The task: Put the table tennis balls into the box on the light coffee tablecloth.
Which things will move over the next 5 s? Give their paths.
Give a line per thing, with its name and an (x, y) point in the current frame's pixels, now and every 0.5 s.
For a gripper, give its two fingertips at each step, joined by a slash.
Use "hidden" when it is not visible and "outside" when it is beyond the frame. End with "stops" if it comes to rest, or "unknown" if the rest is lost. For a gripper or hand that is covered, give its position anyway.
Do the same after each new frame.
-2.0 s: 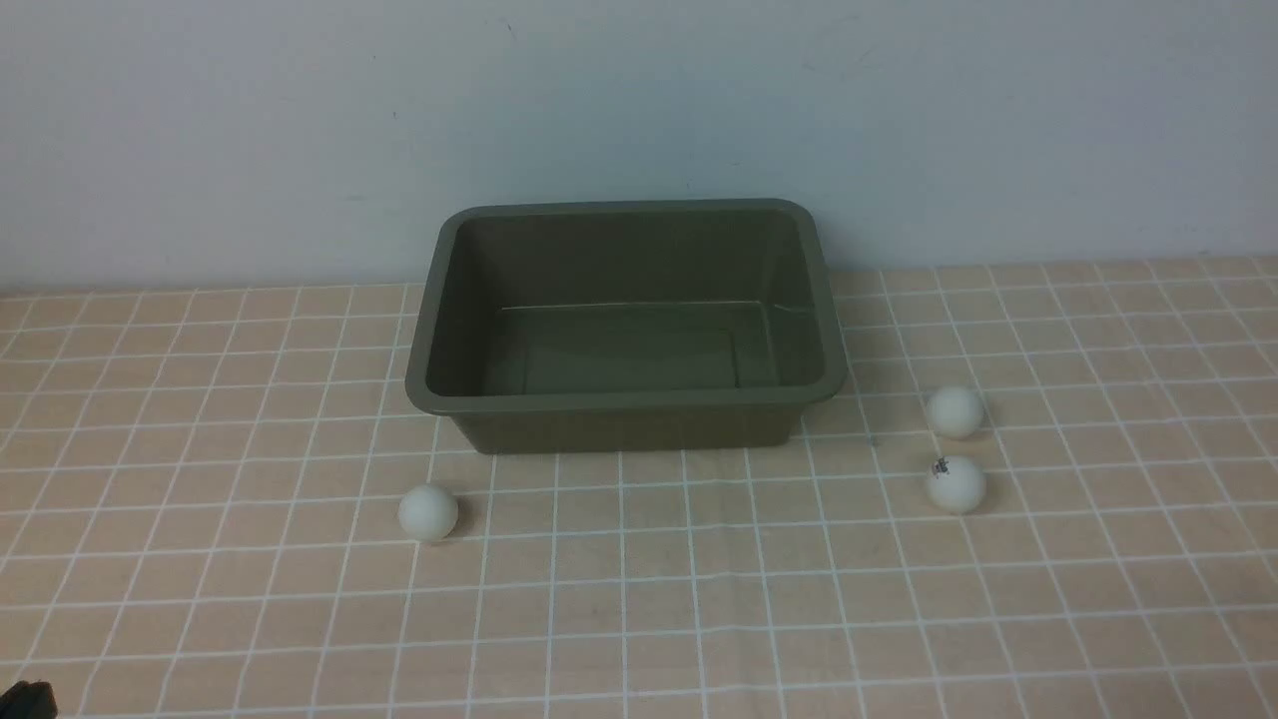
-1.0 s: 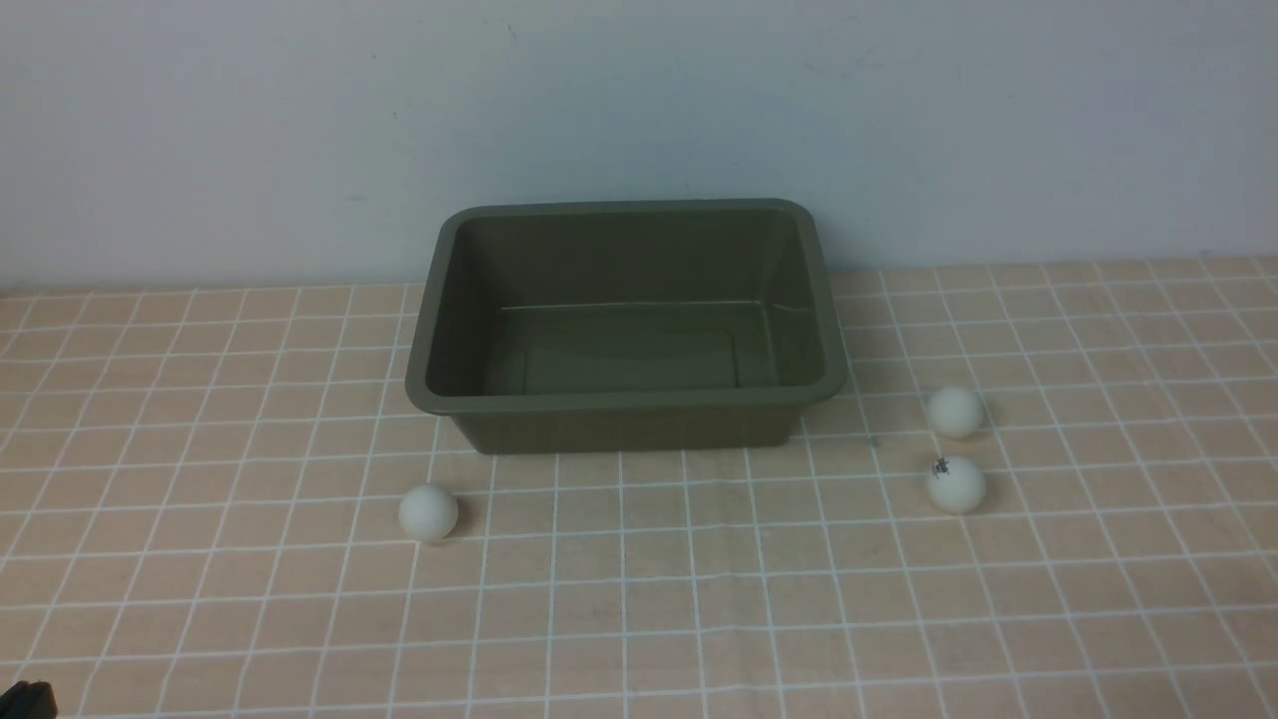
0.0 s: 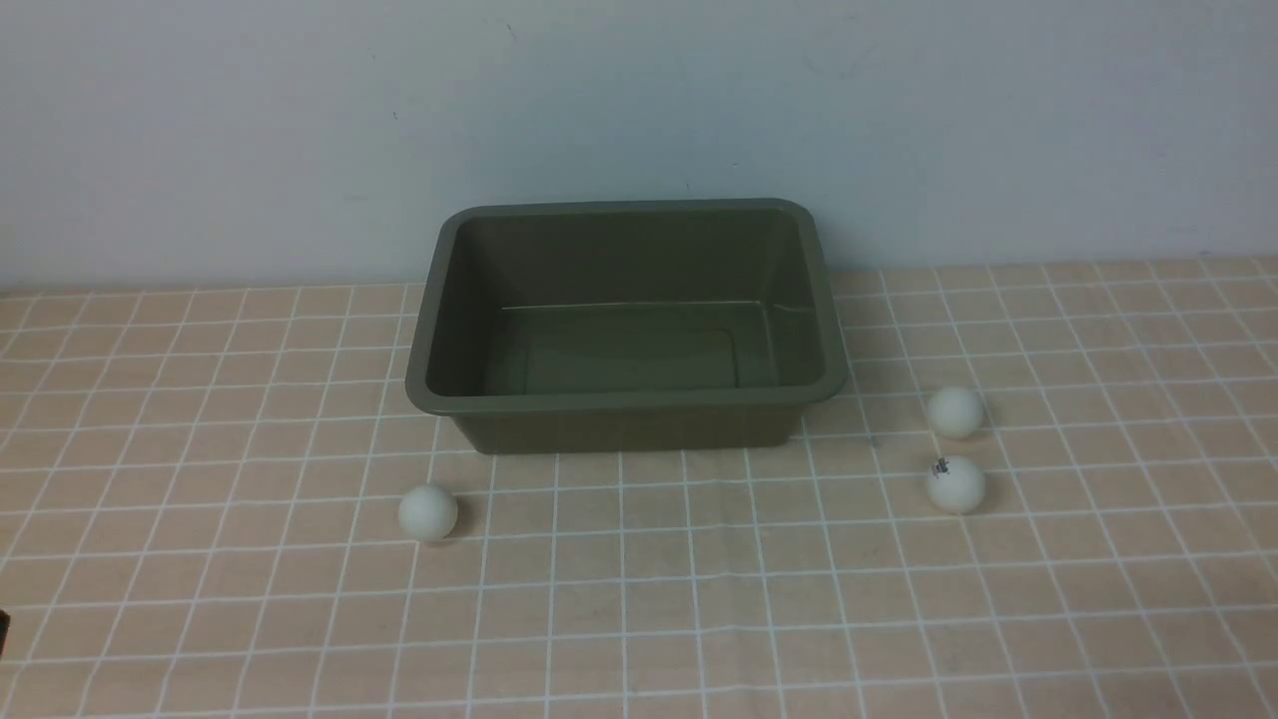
robot's left gripper: outside outside outside outside outside outside (22, 647)/(22, 647) (114, 580)/(115, 580) (128, 571)/(129, 571) (155, 557)/(155, 557) (137, 590)/(137, 590)
robot's right gripper: outside outside outside outside outside outside outside outside (1233, 314)/(1234, 314) (1137, 420)/(1138, 420) (1066, 376)/(1087, 376)

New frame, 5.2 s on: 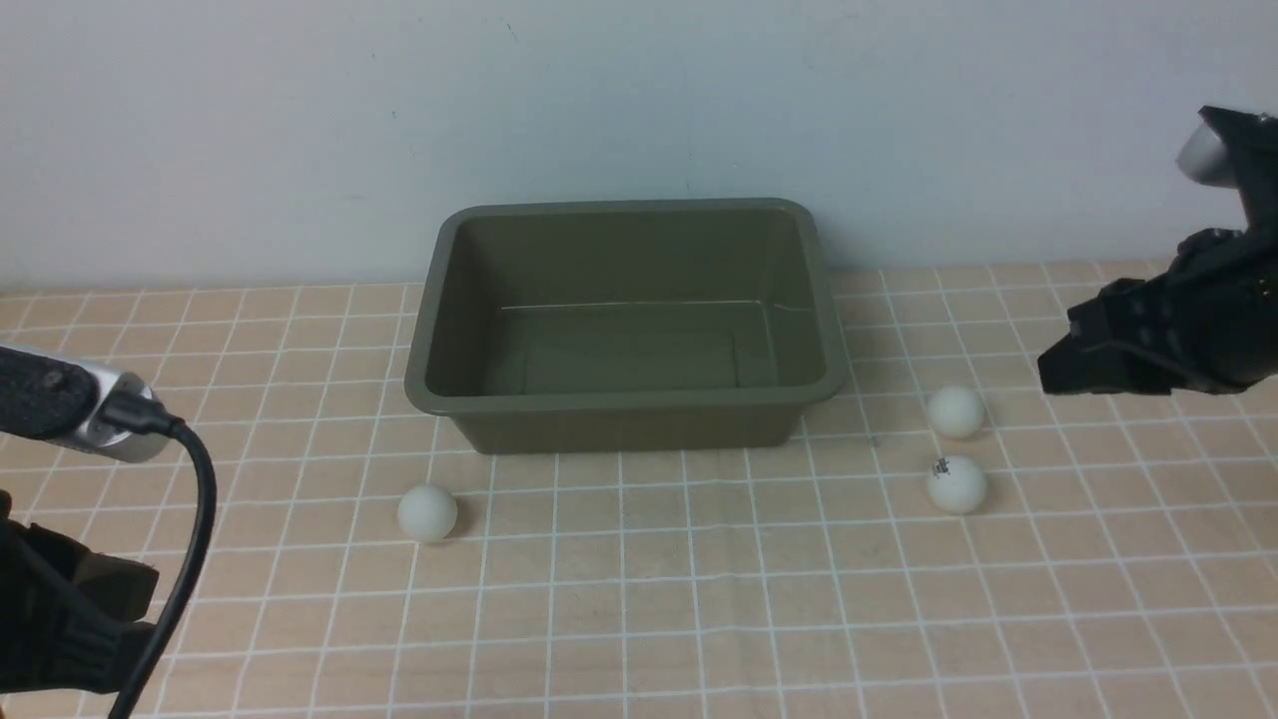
white table tennis ball with dark logo: (956, 483) (956, 483) (956, 483) (956, 483) (956, 483) (956, 483) (953, 485) (956, 487) (876, 412) (775, 318) (748, 354)
robot's right gripper: (1051, 375)/(1090, 376) (1031, 397)/(1095, 397) (977, 416)/(1037, 413) (953, 435)/(1015, 417) (937, 469)/(997, 453) (925, 481)/(983, 466) (927, 483)/(977, 470) (932, 491)/(977, 479) (898, 356)/(944, 350) (759, 294)/(801, 290) (722, 293)/(764, 284)

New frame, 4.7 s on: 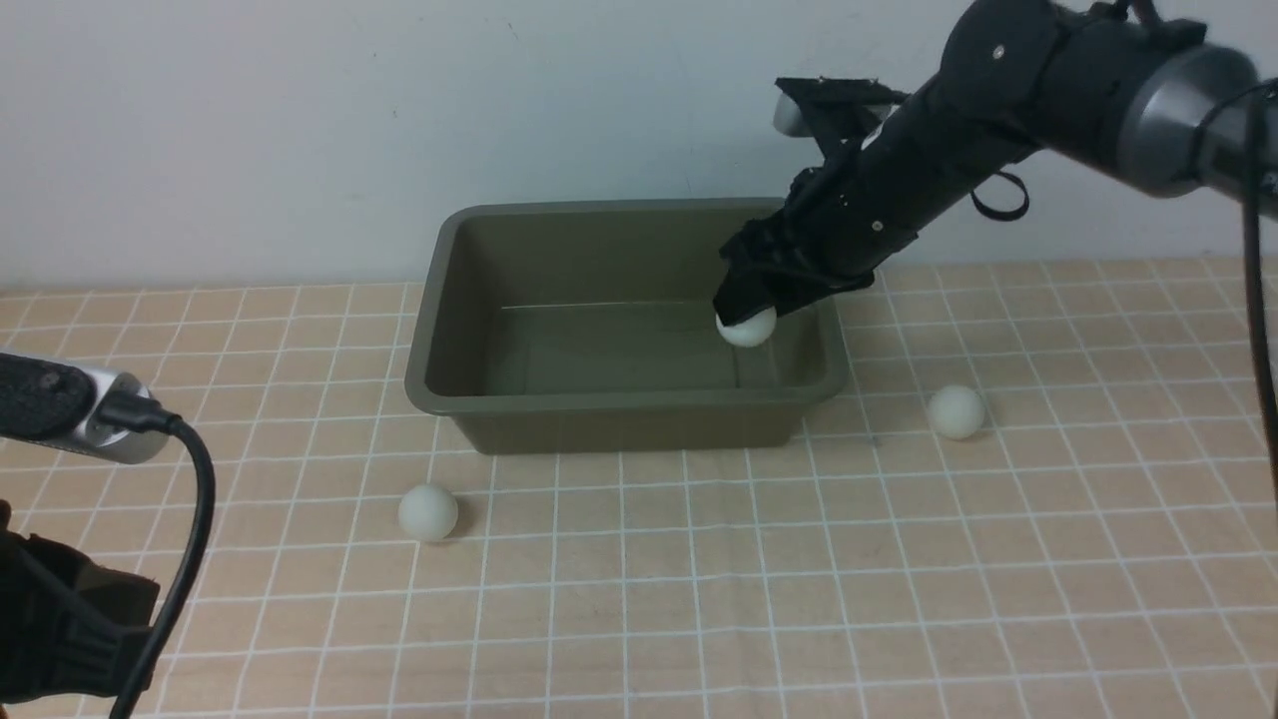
white table tennis ball with dark logo: (745, 318) (751, 379) (760, 407) hidden hidden hidden hidden hidden hidden hidden hidden
white table tennis ball: (956, 411) (956, 411) (956, 411) (956, 411) (956, 411) (956, 411) (956, 414) (912, 311) (790, 276) (702, 324) (655, 385)
robot's right gripper: (727, 308)/(768, 301) (716, 289)/(764, 279) (793, 295)/(843, 280) (928, 316)/(983, 304) (933, 377)/(987, 365) (929, 415)/(983, 404) (930, 412)/(973, 403) (916, 327)/(960, 319) (748, 254)/(787, 256) (688, 308)/(730, 306) (668, 261)/(708, 264)

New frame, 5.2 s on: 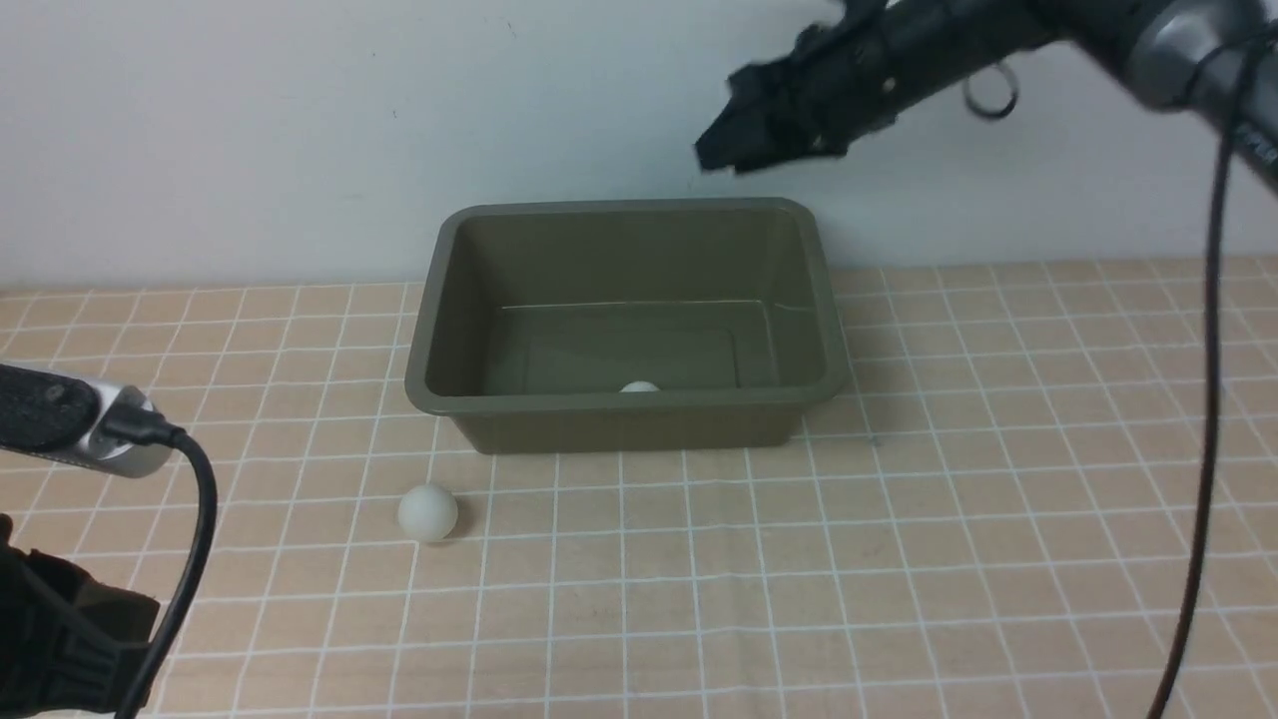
white table tennis ball: (639, 405) (617, 405) (587, 407) (548, 413) hidden hidden (579, 407) (574, 407) (566, 407) (559, 407) hidden
robot's left gripper: (136, 624)/(137, 624) (140, 540)/(143, 541) (314, 460)/(331, 466) (313, 424)/(370, 445) (440, 381)/(495, 407) (523, 472)/(582, 507) (372, 459)/(444, 479) (388, 491)/(453, 515) (370, 463)/(436, 484) (386, 494)/(449, 513) (404, 500)/(465, 520)
robot's right gripper: (707, 142)/(735, 146) outside outside outside outside outside outside outside outside outside outside

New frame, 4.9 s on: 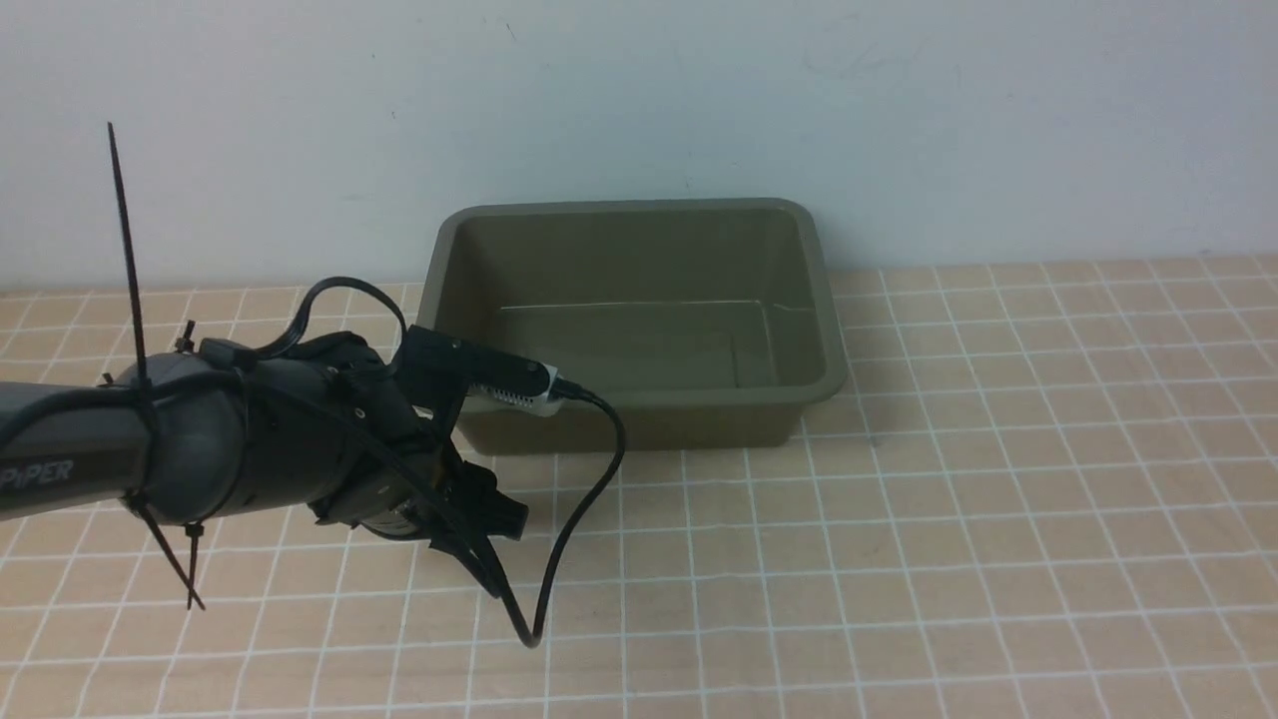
white table tennis ball: hidden hidden hidden hidden hidden hidden hidden hidden hidden (607, 362) (690, 312)
robot's left gripper: (402, 504)/(464, 523) (376, 490)/(435, 505) (387, 506)/(445, 520) (366, 515)/(422, 530) (345, 451)/(411, 467) (486, 339)/(543, 354) (530, 306)/(582, 324) (540, 307)/(592, 325) (541, 307)/(593, 325) (536, 305)/(599, 327) (522, 317)/(565, 331)

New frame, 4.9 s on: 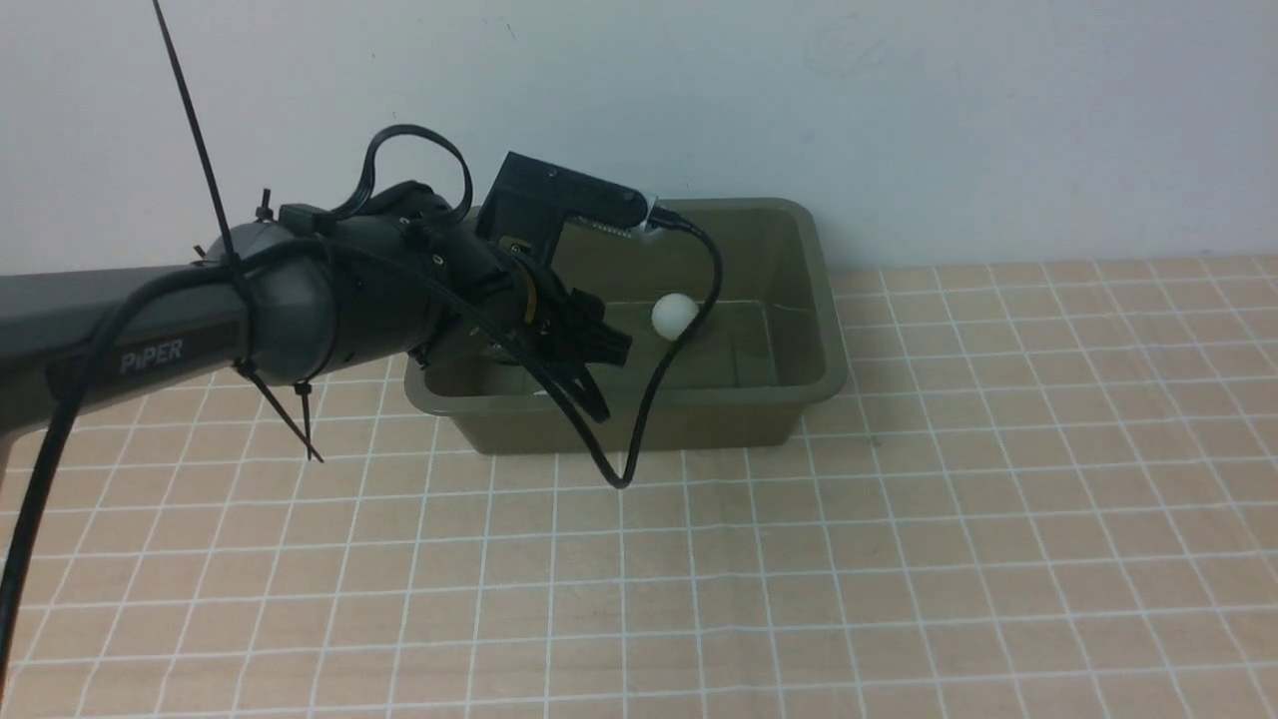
white table tennis ball: (675, 316) (749, 298) stops
robot's left gripper: (520, 319)/(581, 339) (598, 202)/(598, 202) (378, 229)/(378, 229) (39, 397)/(39, 397) (34, 432)/(34, 432) (42, 433)/(42, 433) outside outside outside outside outside

